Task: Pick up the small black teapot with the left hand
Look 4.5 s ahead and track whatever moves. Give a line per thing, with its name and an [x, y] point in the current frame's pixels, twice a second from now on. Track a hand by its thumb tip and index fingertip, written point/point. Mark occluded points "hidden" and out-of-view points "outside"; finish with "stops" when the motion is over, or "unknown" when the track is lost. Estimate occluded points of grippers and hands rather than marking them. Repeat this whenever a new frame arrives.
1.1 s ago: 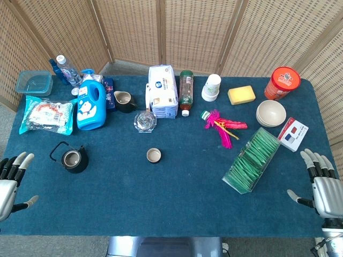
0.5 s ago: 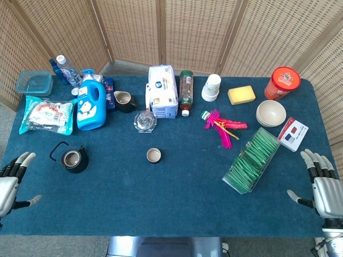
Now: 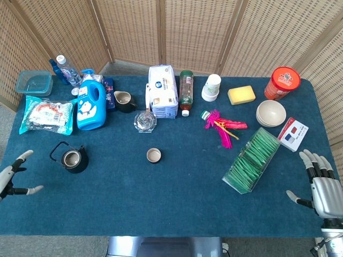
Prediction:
small black teapot: [72, 158] [72, 158] [72, 158] [72, 158] [75, 159] [76, 163] [71, 167] [75, 156] [87, 147] [110, 144]
left robot hand: [43, 187]/[33, 152] [41, 167]/[31, 136] [59, 162]/[53, 132] [69, 163]/[64, 134] [77, 161]/[73, 133] [79, 163]/[81, 140] [72, 162]/[84, 151] [80, 154]/[89, 145] [93, 148]/[105, 138] [117, 143]/[128, 134]

